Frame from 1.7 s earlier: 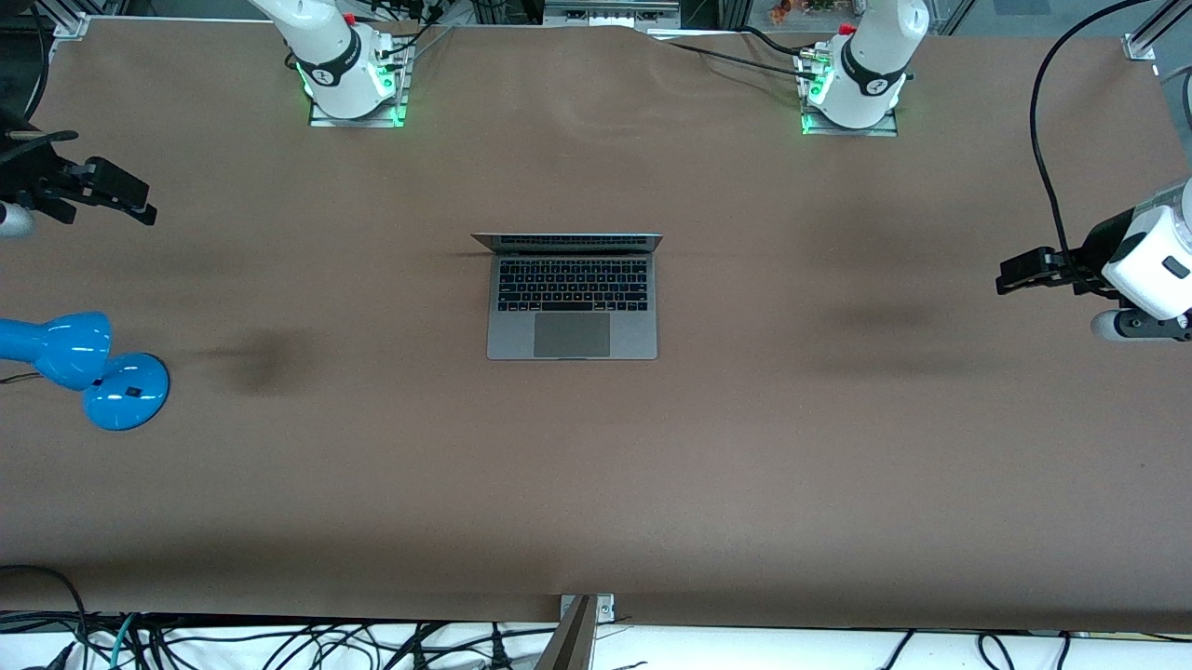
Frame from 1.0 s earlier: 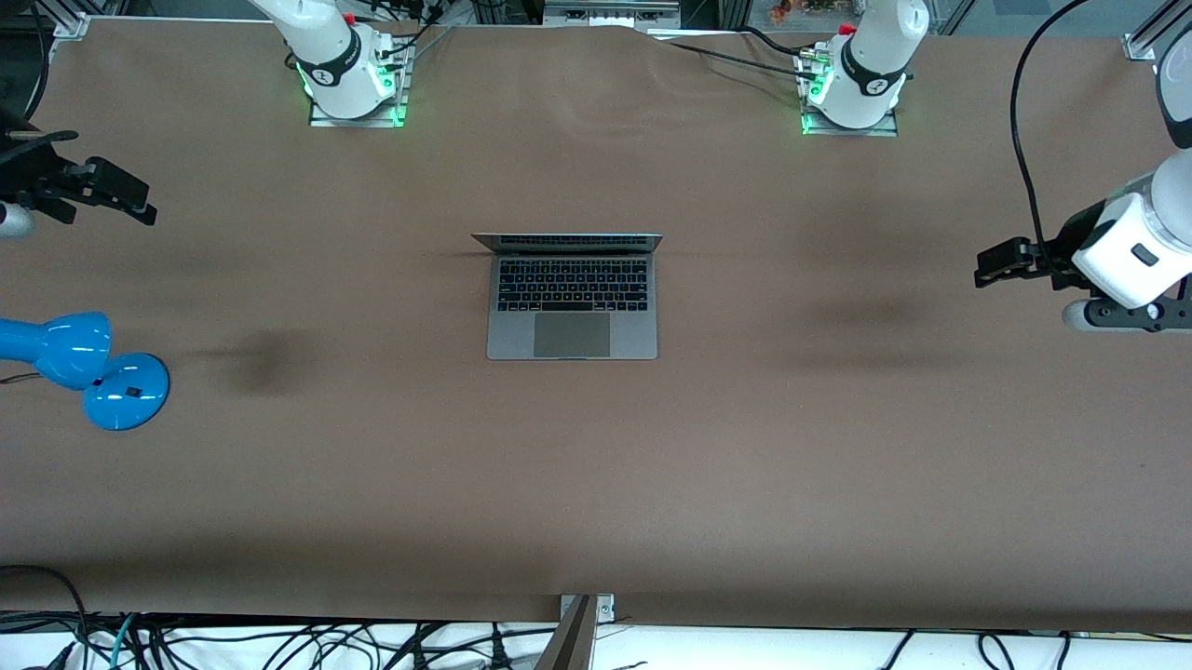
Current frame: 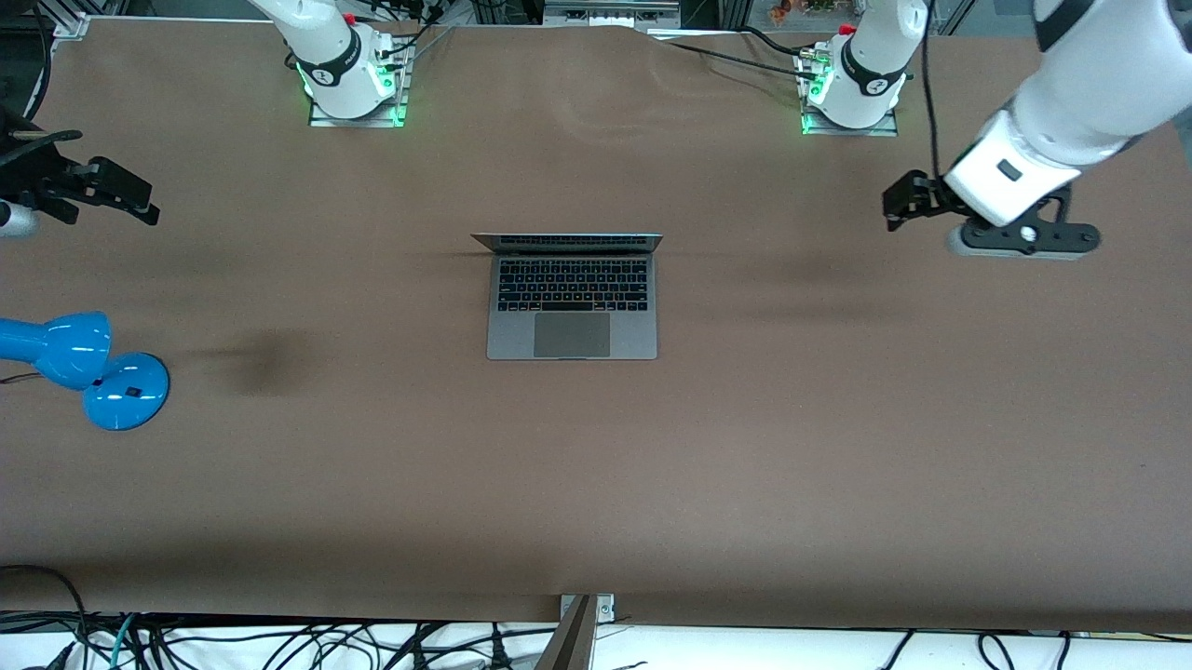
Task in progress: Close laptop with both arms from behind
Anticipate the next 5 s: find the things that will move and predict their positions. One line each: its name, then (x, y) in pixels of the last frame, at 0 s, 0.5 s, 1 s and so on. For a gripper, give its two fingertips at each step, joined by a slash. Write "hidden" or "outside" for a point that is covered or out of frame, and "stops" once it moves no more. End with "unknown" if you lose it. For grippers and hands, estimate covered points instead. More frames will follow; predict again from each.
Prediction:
robot's left gripper: (891, 224)/(964, 227) (833, 211)/(905, 215) (814, 211)/(884, 217) (759, 199)/(826, 199) (714, 212)/(778, 210) (662, 200)/(711, 194) (659, 191)/(665, 190) (644, 207)/(644, 207) (634, 238)/(635, 237) (640, 273)/(641, 272) (641, 301)/(641, 300)
robot's right gripper: (78, 217)/(153, 219) (79, 217)/(153, 219) (145, 222)/(216, 217) (308, 200)/(363, 185) (442, 167)/(450, 165) (477, 182)/(477, 182) (484, 206)/(484, 206) (489, 234)/(490, 234) (485, 259)/(486, 258) (491, 279)/(491, 279) (492, 288)/(493, 288)

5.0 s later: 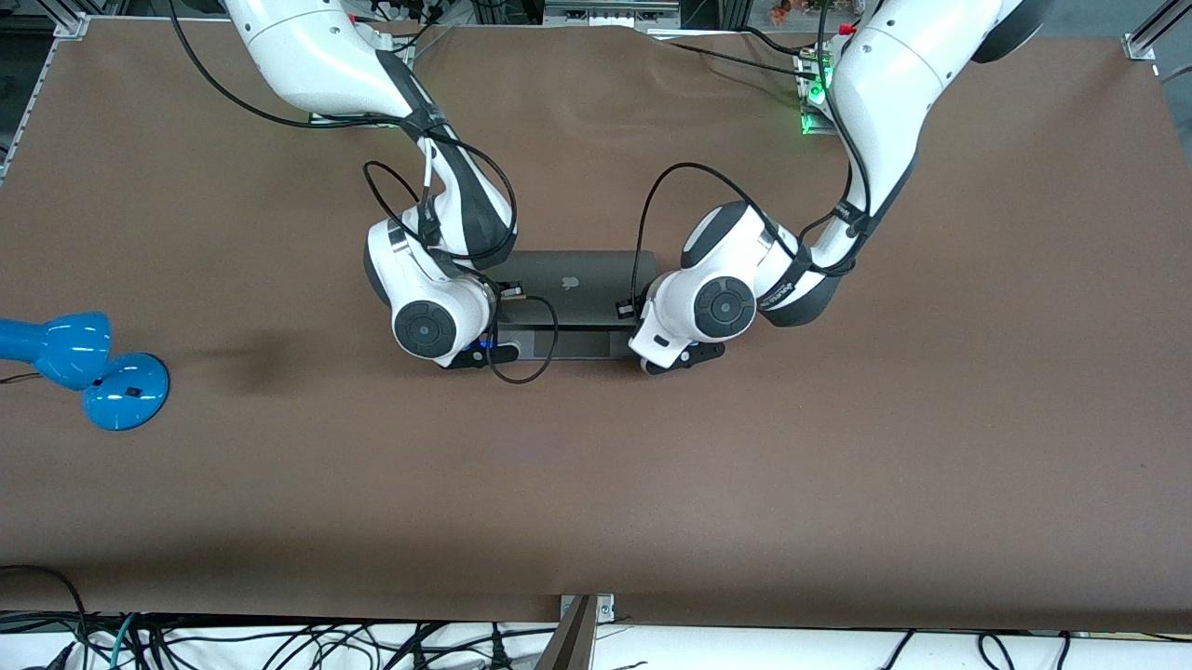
robot's left gripper: (641, 301)/(641, 301) (637, 315)/(638, 315) (636, 325)/(637, 325) (637, 331)/(637, 331) (626, 342)/(647, 336) (646, 339)/(698, 324) (695, 324)/(753, 309) (772, 303)/(837, 293) (842, 247)/(917, 240) (902, 212)/(975, 208) (944, 182)/(1018, 185)
robot's right gripper: (492, 288)/(493, 288) (496, 308)/(497, 308) (499, 319)/(499, 319) (497, 320)/(500, 320) (475, 340)/(506, 337) (393, 345)/(448, 346) (302, 346)/(361, 350) (159, 325)/(224, 334) (73, 235)/(144, 243) (70, 211)/(141, 218) (80, 221)/(151, 227)

